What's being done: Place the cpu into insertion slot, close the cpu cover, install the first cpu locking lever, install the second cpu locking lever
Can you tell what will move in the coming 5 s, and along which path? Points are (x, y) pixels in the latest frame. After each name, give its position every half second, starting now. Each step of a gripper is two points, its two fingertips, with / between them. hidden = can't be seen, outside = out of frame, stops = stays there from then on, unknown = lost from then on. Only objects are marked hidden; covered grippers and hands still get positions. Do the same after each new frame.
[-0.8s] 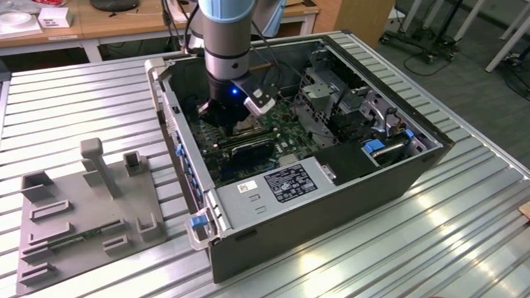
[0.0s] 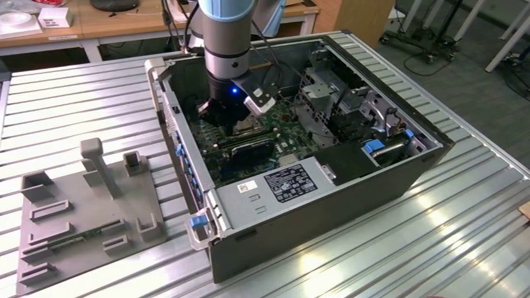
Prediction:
gripper: (231, 137)/(231, 137) (231, 136)/(230, 136) (231, 135)/(231, 135) (231, 135)/(231, 135) (233, 134)/(233, 134) (236, 133)/(236, 133) (238, 131)/(237, 131) (240, 128)/(239, 128) (241, 126)/(240, 126) (243, 125)/(243, 125) (244, 123)/(244, 124)

